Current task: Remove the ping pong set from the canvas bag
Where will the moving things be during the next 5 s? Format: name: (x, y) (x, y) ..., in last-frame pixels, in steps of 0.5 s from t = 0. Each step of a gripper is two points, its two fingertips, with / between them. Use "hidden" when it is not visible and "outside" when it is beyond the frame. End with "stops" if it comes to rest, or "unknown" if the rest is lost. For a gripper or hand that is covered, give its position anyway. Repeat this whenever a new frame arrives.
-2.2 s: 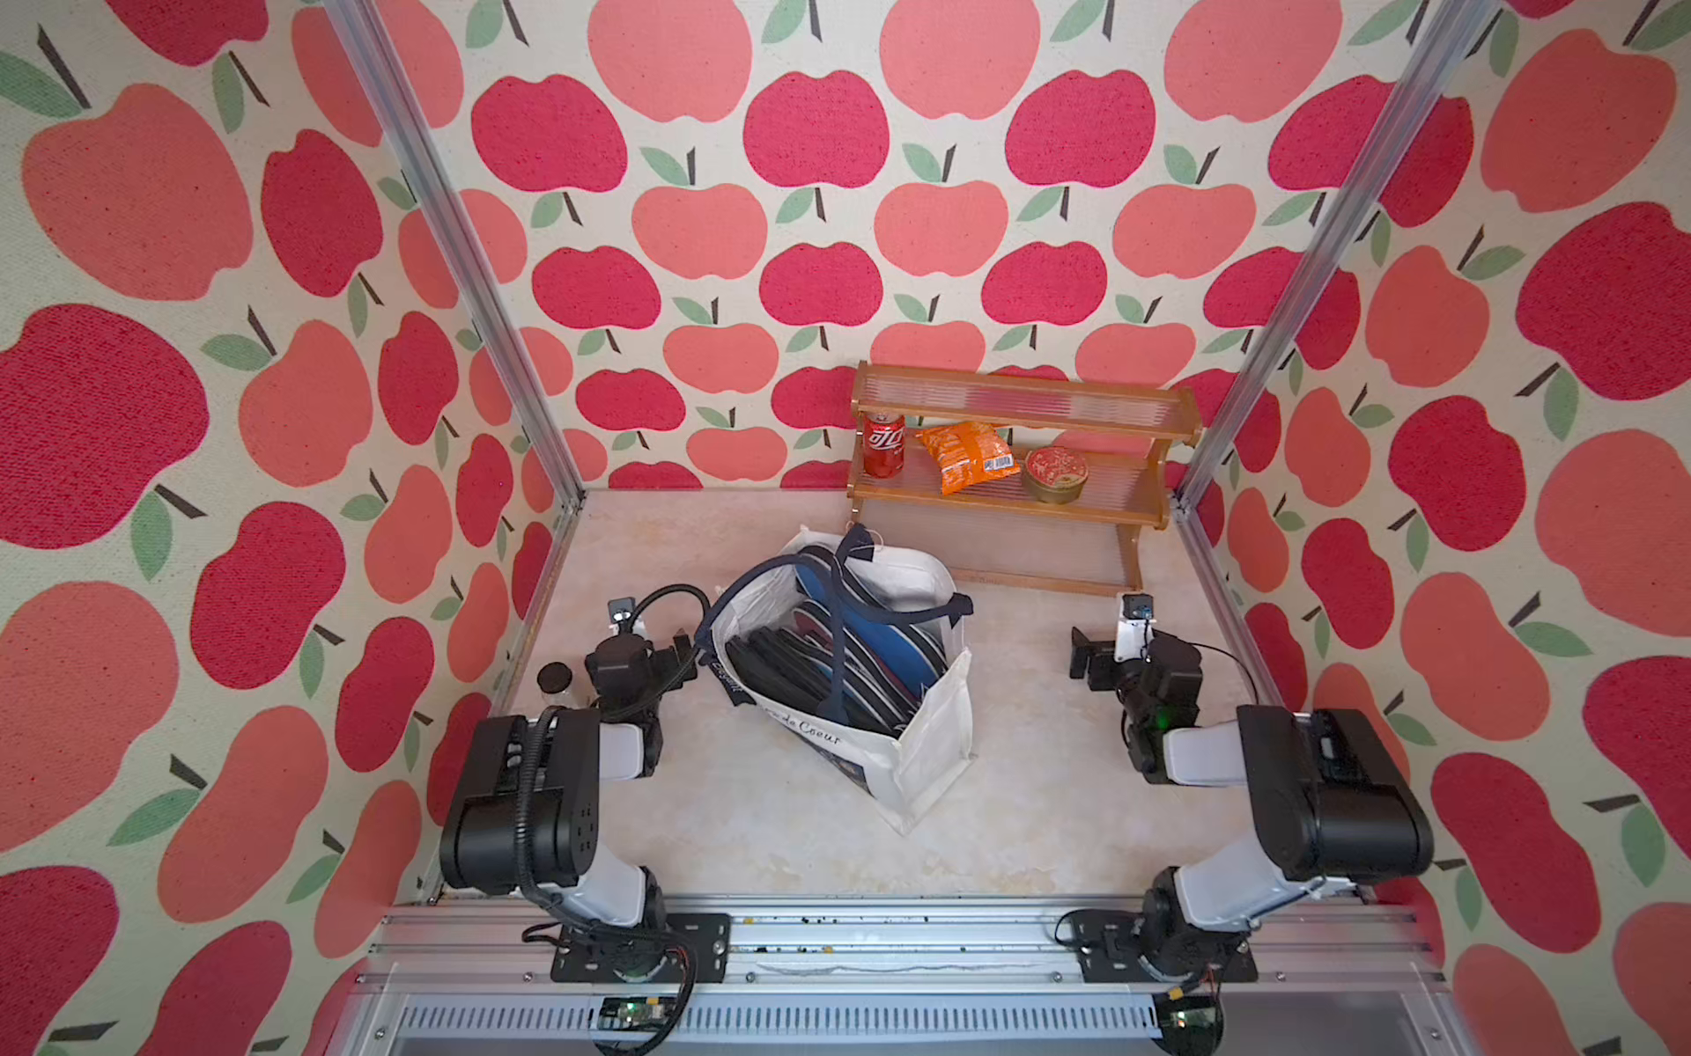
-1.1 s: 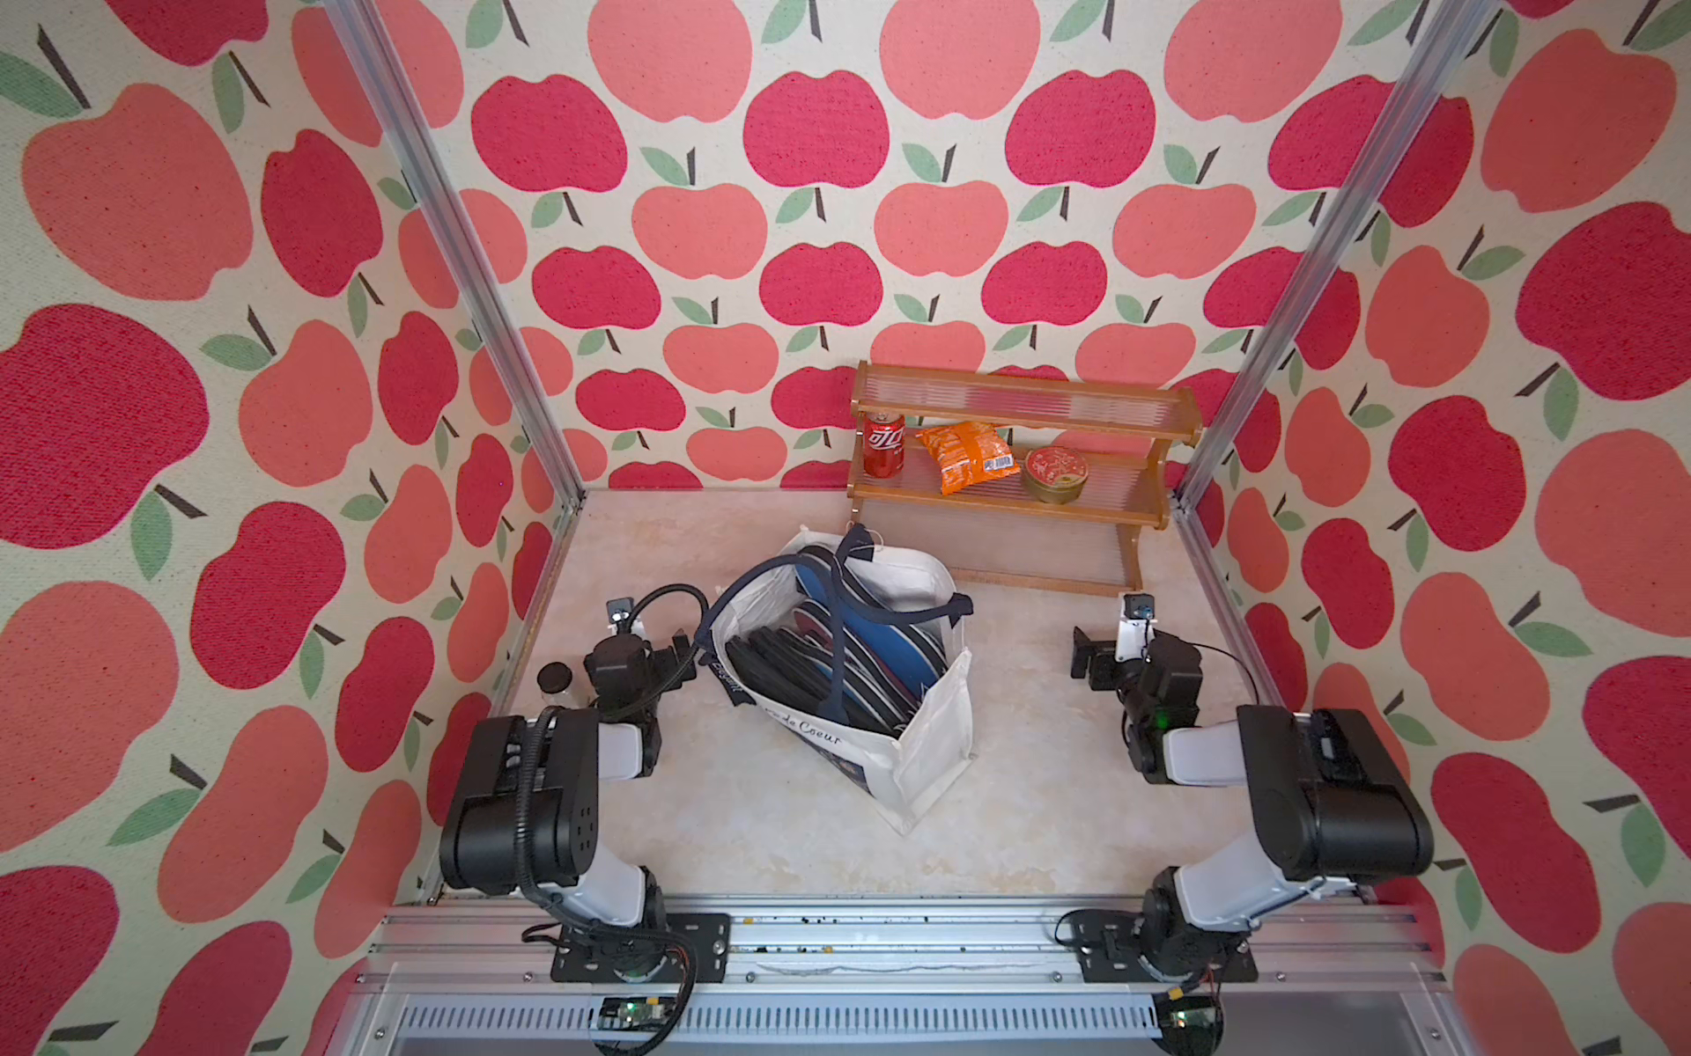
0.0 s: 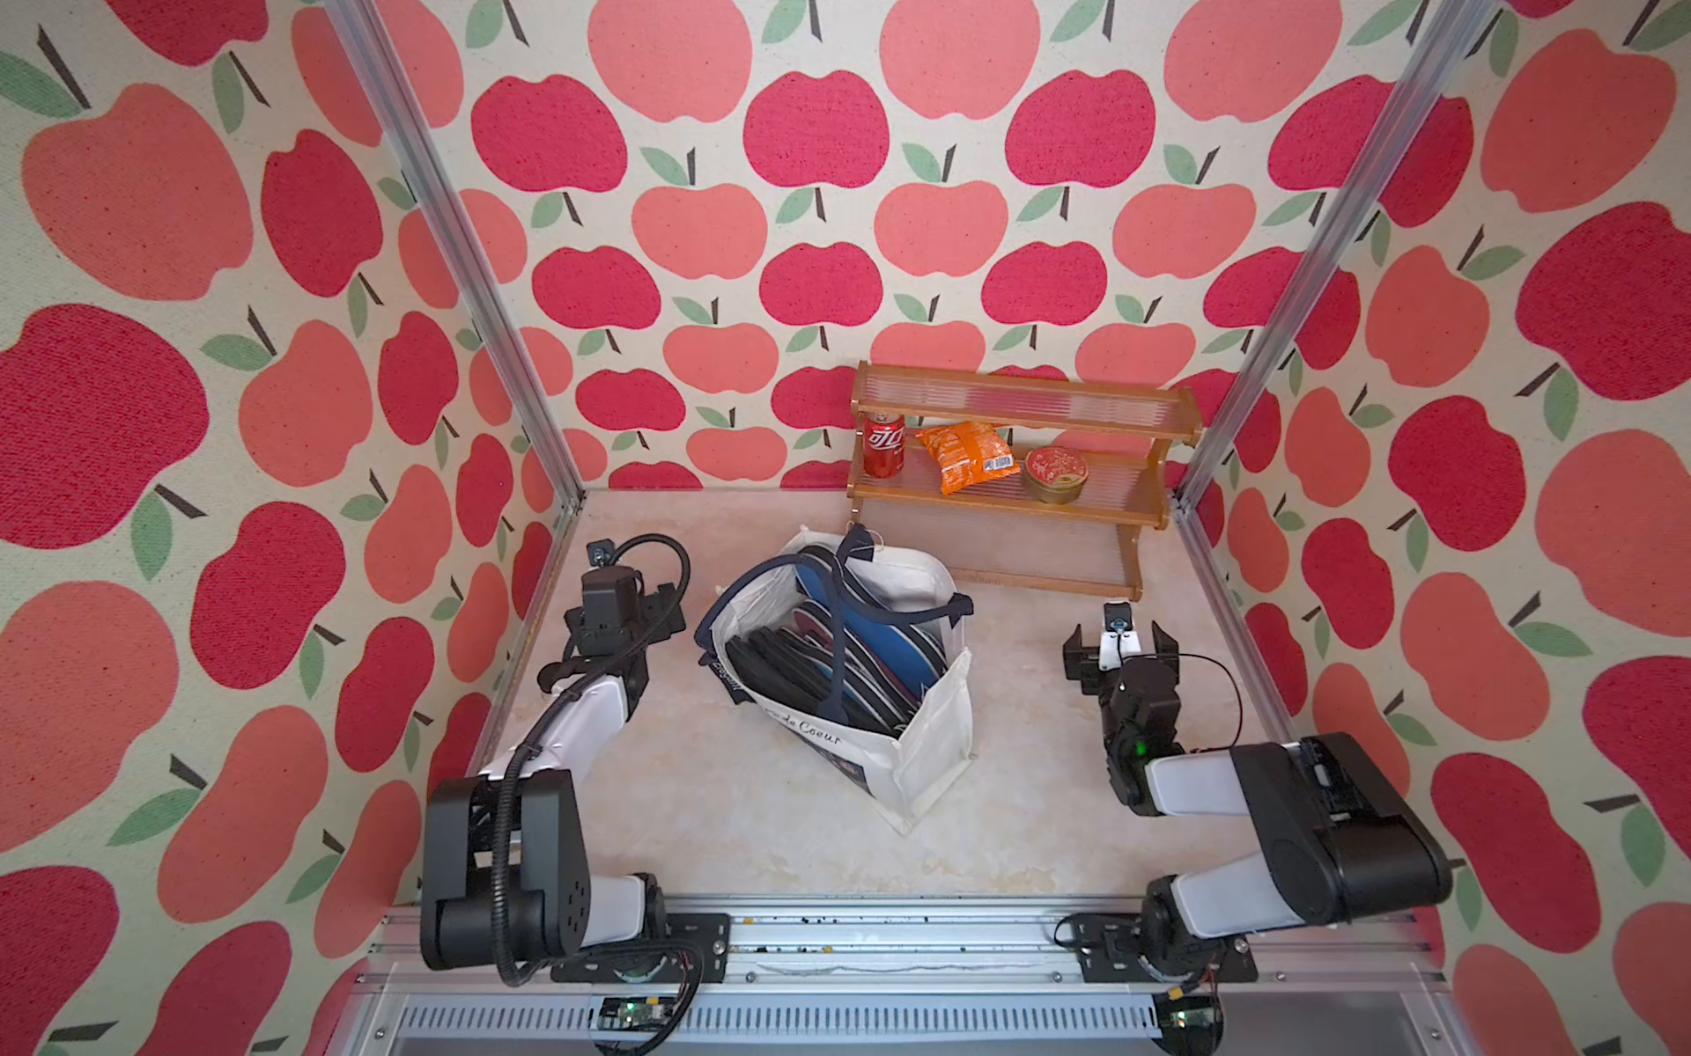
white canvas tote bag: (851, 676) (851, 676) (851, 676) (851, 676) (851, 676) (851, 676) (851, 676) (851, 676) (852, 675) (883, 667) (939, 652)
blue paddle case: (867, 626) (867, 626) (867, 626) (867, 626) (867, 626) (867, 626) (867, 626) (867, 626) (869, 625) (905, 615) (968, 599)
maroon paddle case: (851, 657) (851, 657) (851, 657) (851, 657) (851, 657) (851, 657) (851, 657) (851, 657) (852, 656) (885, 644) (945, 622)
teal paddle case: (830, 671) (830, 671) (830, 671) (830, 671) (830, 671) (830, 671) (830, 671) (830, 671) (831, 670) (862, 656) (919, 632)
black paddle case: (795, 678) (795, 678) (795, 678) (795, 678) (795, 678) (795, 678) (795, 678) (795, 678) (797, 677) (827, 660) (884, 630)
robot's left gripper: (597, 612)/(662, 594) (592, 621)/(654, 586) (615, 610)/(675, 572) (632, 588)/(690, 551) (681, 583)/(742, 556) (683, 624)/(750, 603) (680, 629)/(750, 610) (680, 631)/(752, 615) (684, 626)/(756, 613) (694, 586)/(766, 574) (781, 548)/(851, 568)
robot's right gripper: (1080, 628)/(1150, 626) (1112, 584)/(1186, 595) (1017, 565)/(1085, 545) (950, 637)/(997, 579) (920, 639)/(965, 576) (919, 583)/(975, 528) (975, 519)/(1046, 502) (975, 537)/(1034, 520) (911, 587)/(937, 569) (972, 590)/(974, 590) (1032, 602)/(1034, 602)

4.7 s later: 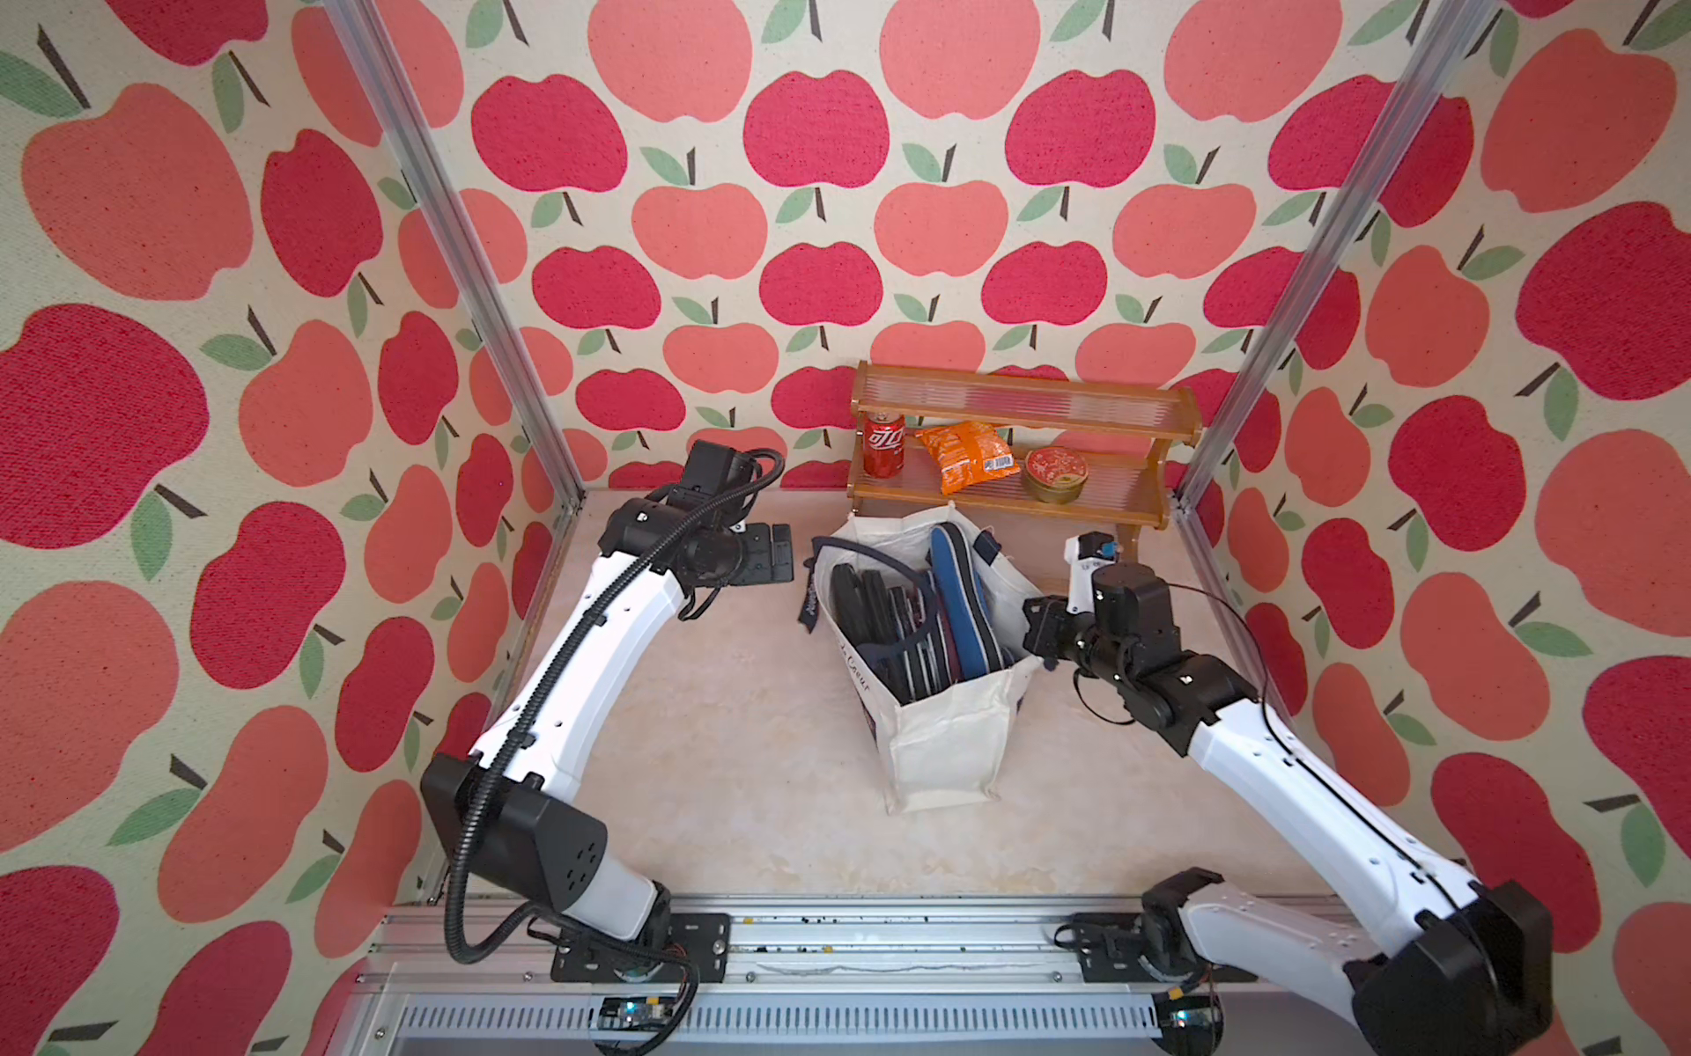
robot's left gripper: (713, 566)/(785, 560) (831, 558)/(891, 599) (848, 555)/(903, 610) (867, 585)/(913, 647) (858, 581)/(897, 643) (819, 550)/(866, 604) (760, 526)/(826, 563) (657, 584)/(739, 580) (757, 583)/(828, 575) (806, 582)/(848, 578) (829, 581)/(829, 581)
robot's right gripper: (1024, 606)/(1026, 606) (1032, 600)/(1034, 601) (1032, 600)/(1034, 601) (1034, 600)/(1036, 600) (1037, 601)/(1039, 602) (1037, 601)/(1039, 602) (1037, 602)/(1039, 602) (1036, 602)/(1038, 602) (1033, 602)/(1035, 602) (1032, 603)/(1034, 603) (1023, 585)/(1070, 585)

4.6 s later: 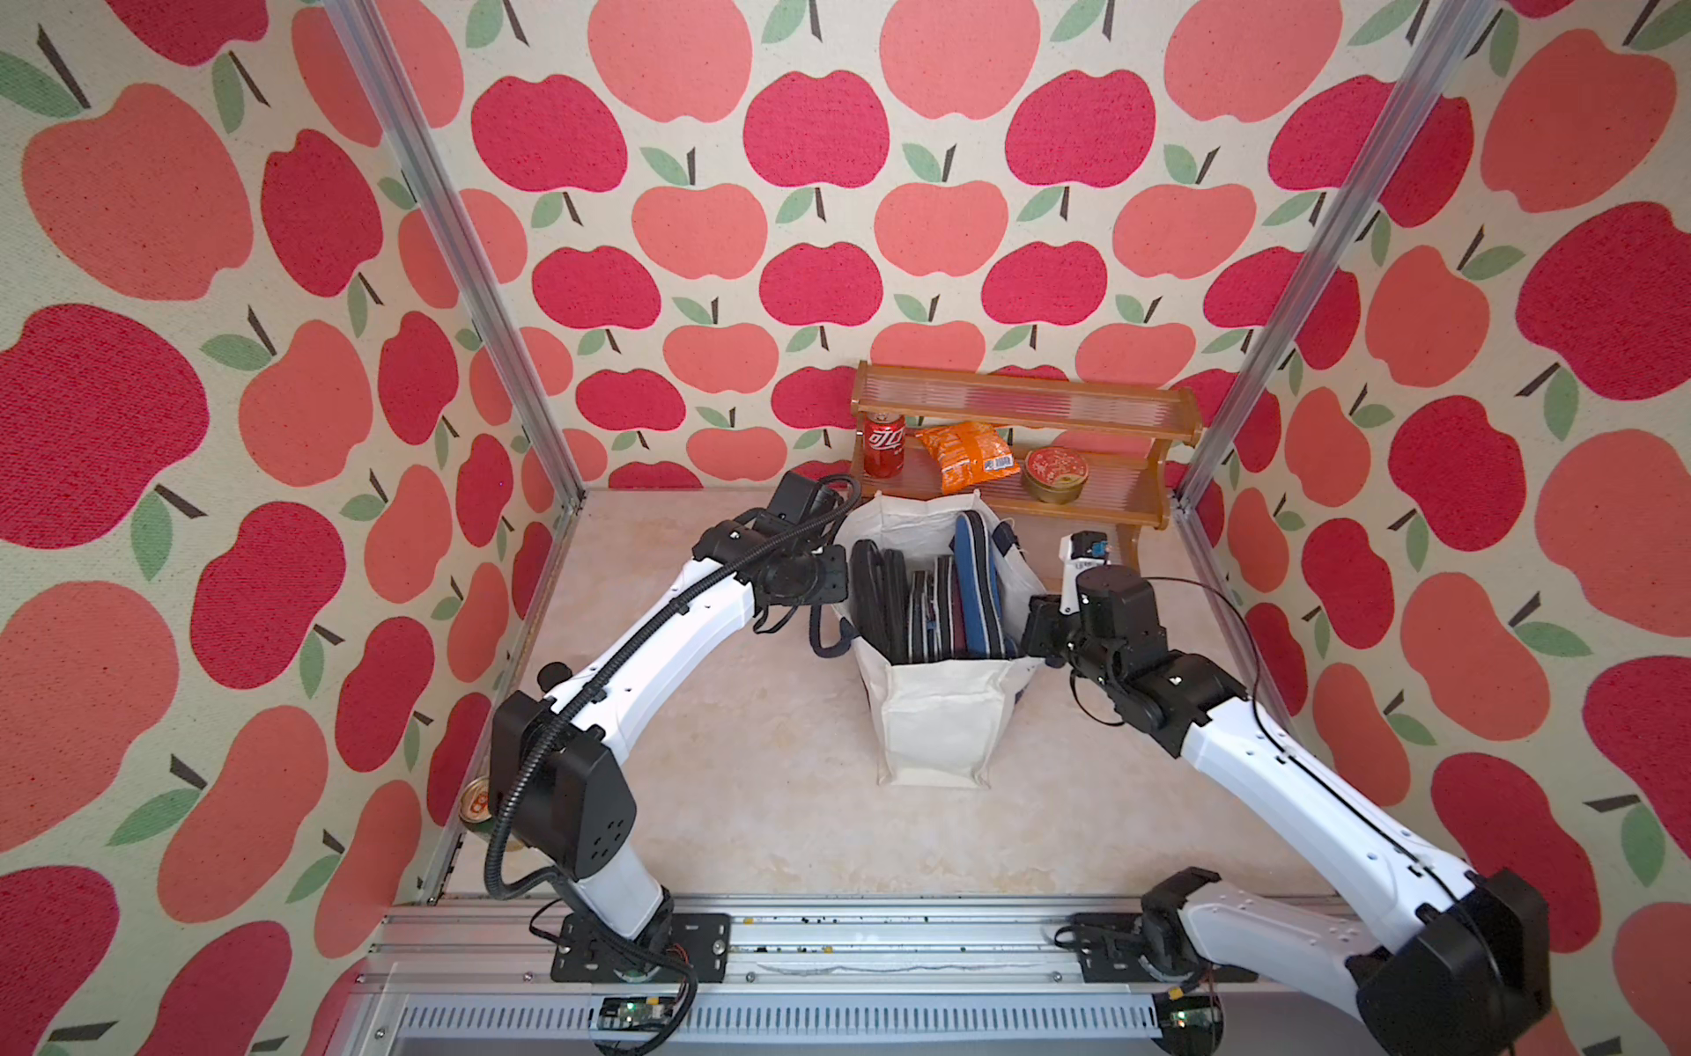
white canvas tote bag: (938, 639) (931, 639) (924, 639) (916, 639) (908, 637) stops
blue paddle case: (975, 591) (967, 590) (958, 589) (948, 589) (942, 587) (941, 576) (1015, 546) (1107, 513) (1146, 598) (1148, 672) (1165, 687)
maroon paddle case: (951, 610) (943, 607) (934, 605) (924, 605) (916, 605) stops
teal paddle case: (925, 618) (918, 615) (910, 613) (900, 612) (892, 612) stops
black paddle case: (883, 605) (874, 605) (866, 605) (856, 605) (847, 605) stops
robot's left gripper: (816, 583)/(841, 581) (821, 583)/(822, 583) (810, 588)/(811, 588) (803, 592)/(804, 592) (803, 592)/(804, 591) (789, 588)/(790, 588) stops
robot's right gripper: (1030, 603)/(1033, 604) (1029, 568)/(1087, 567) (951, 552)/(1009, 539) (936, 582)/(982, 575) (931, 575)/(955, 572) (929, 564)/(946, 560) (960, 493)/(980, 489) (1100, 465)/(1127, 462) (1130, 562)/(1153, 560) (1120, 630)/(1137, 624) (1143, 647)/(1158, 639)

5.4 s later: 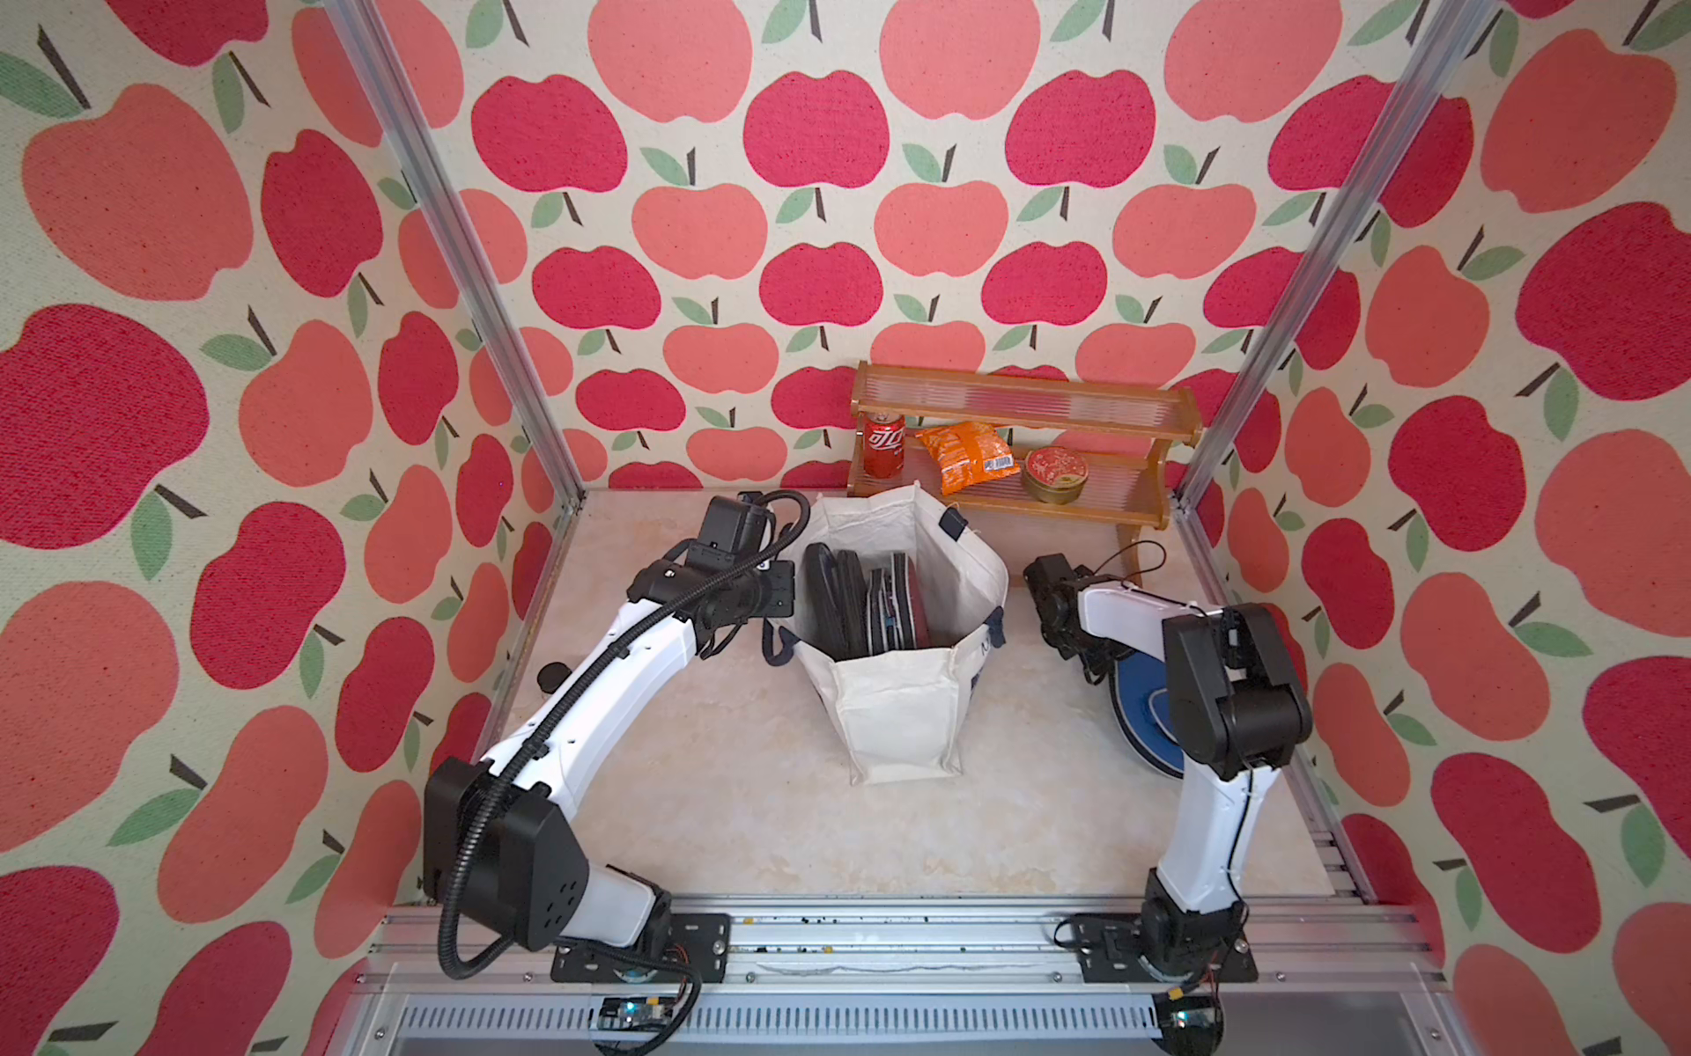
robot's right gripper: (1125, 654)/(1164, 631) (1100, 652)/(1160, 629) (1090, 640)/(1158, 632) (1087, 551)/(1150, 569) (928, 480)/(986, 479) (861, 576)/(910, 565) (880, 604)/(932, 593) (874, 616)/(925, 607) (872, 614)/(897, 609) (877, 610)/(887, 608) (878, 587)/(885, 586)

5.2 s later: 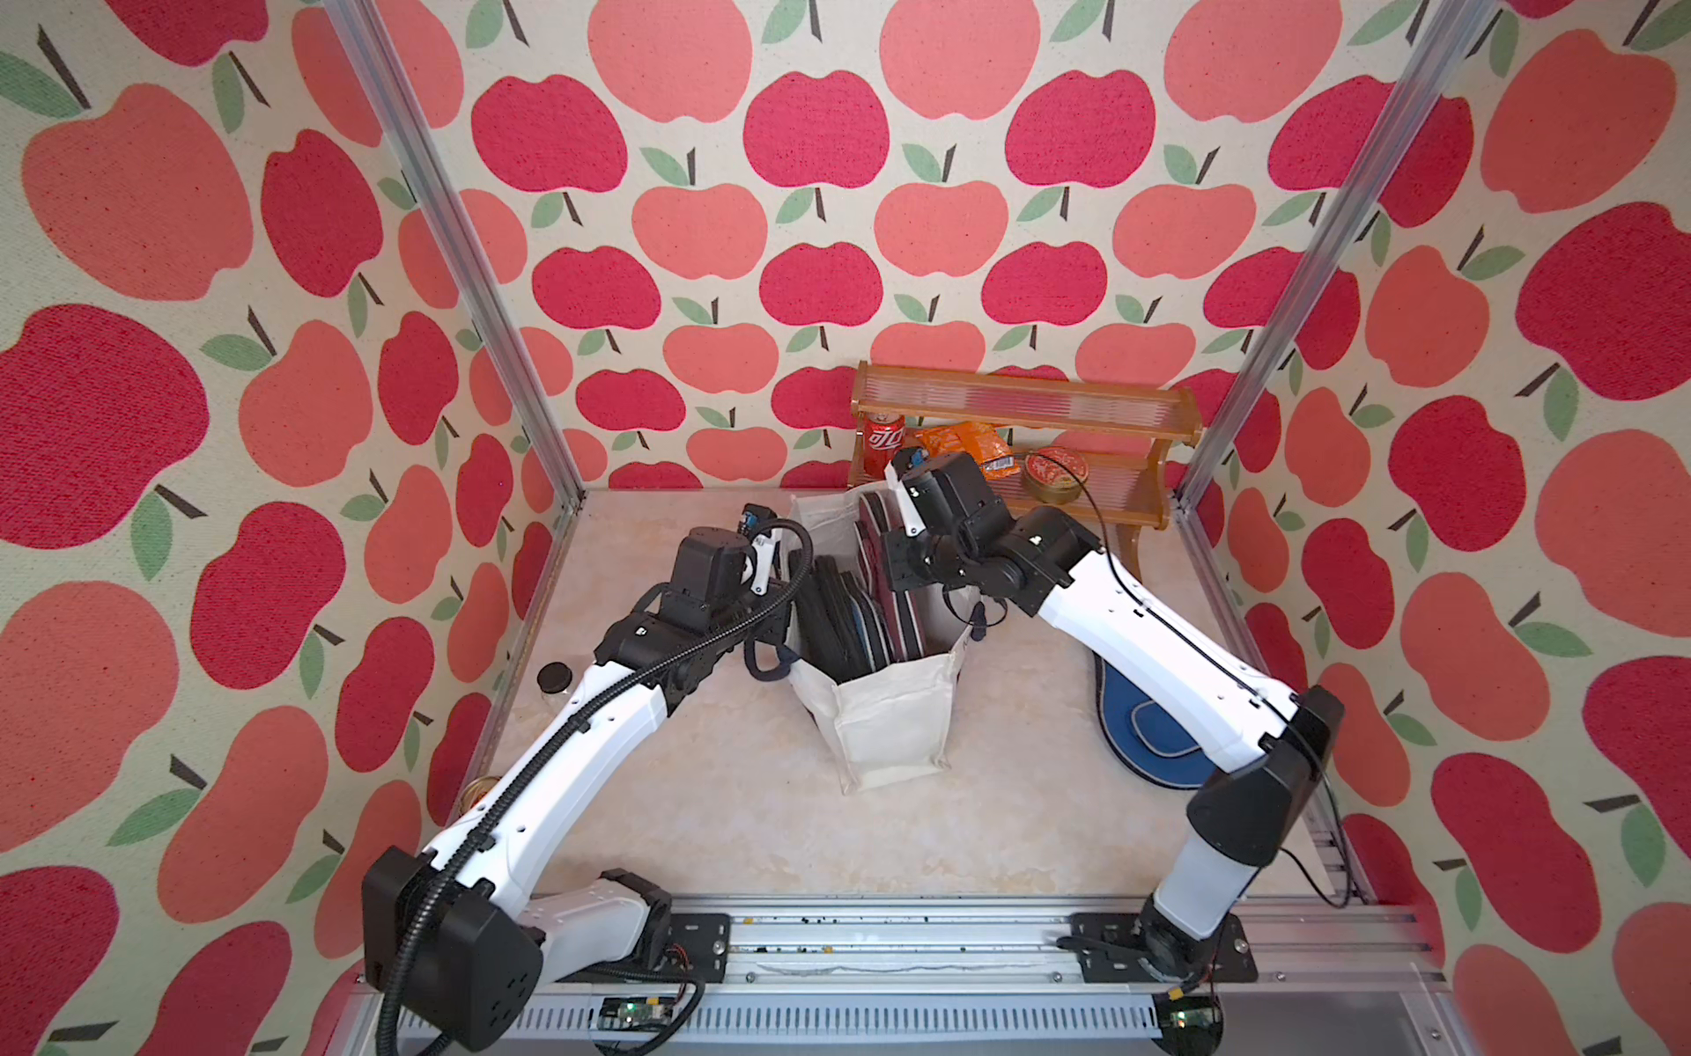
white canvas tote bag: (880, 636) (875, 636) (872, 634) (864, 631) (856, 628) (833, 625) stops
maroon paddle case: (890, 581) (893, 573) (893, 536) (997, 525) (1102, 515) (1029, 633) (986, 653) (1002, 656) (1011, 665) stops
black paddle case: (827, 620) (827, 620) (830, 620) (826, 614) (822, 607) (797, 605) stops
robot's left gripper: (782, 588)/(783, 588) (780, 587)/(781, 588) (778, 586)/(779, 586) (771, 578)/(772, 579) (747, 576)/(748, 576) (721, 575)/(722, 575) stops
robot's right gripper: (886, 552)/(892, 551) (892, 544)/(897, 543) (901, 490)/(906, 489) (1006, 421)/(1012, 421) (1105, 476)/(1111, 476) (1017, 591)/(1021, 591) (1031, 611)/(1034, 614) (1056, 636)/(1059, 639) (1069, 649)/(1072, 651) (1076, 651)/(1084, 656) (1058, 608)/(1096, 629)

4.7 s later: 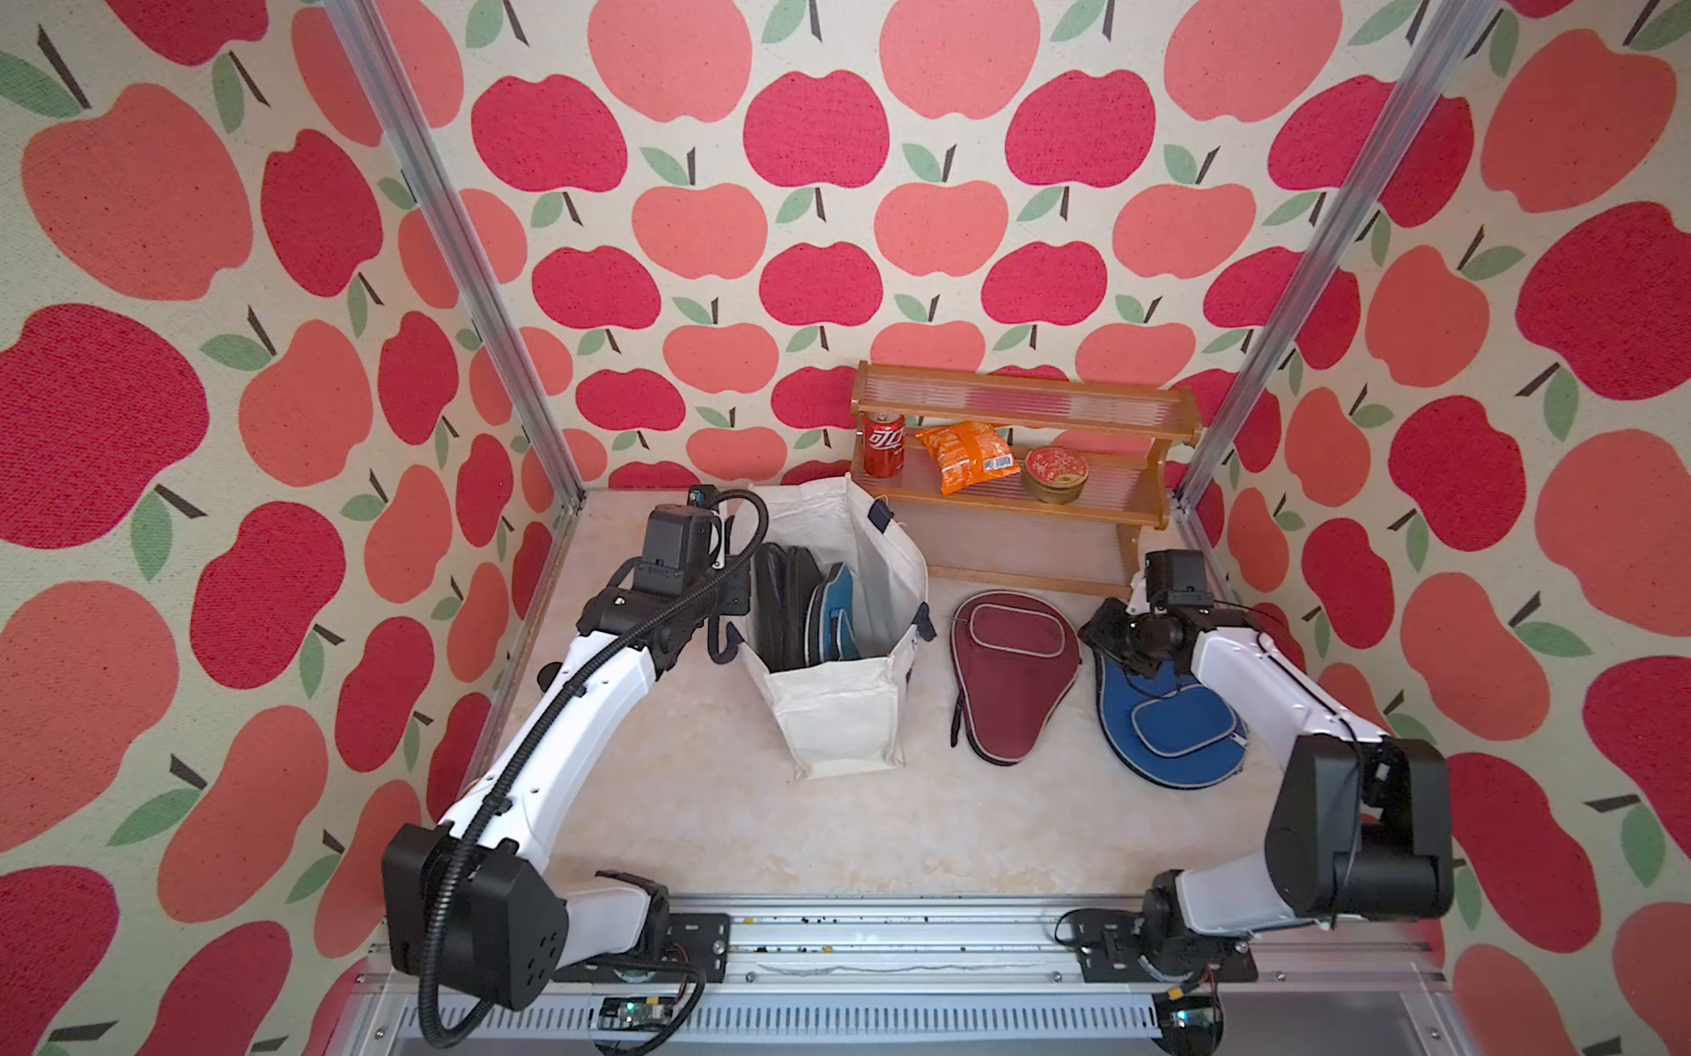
white canvas tote bag: (832, 623) (830, 623) (821, 623) (819, 623) (819, 623) (819, 623) (815, 623) (818, 625) (819, 626) (794, 614) (772, 605)
robot's left gripper: (732, 571)/(733, 571) (722, 571)/(723, 571) (708, 570)/(709, 570) (708, 570)/(709, 570) (708, 570)/(709, 570) (710, 569)/(711, 569) (712, 546)/(713, 546) (700, 473)/(701, 473) (707, 549)/(735, 544) (737, 572)/(737, 571) (729, 519)/(730, 519)
robot's right gripper: (1081, 633)/(1101, 647) (1011, 602)/(1052, 615) (960, 657)/(1004, 651) (990, 692)/(1035, 681) (1024, 665)/(1074, 665) (927, 539)/(973, 542) (884, 561)/(902, 561) (868, 576)/(869, 576) (874, 578)/(876, 578) (877, 583)/(878, 583) (846, 601)/(848, 601)

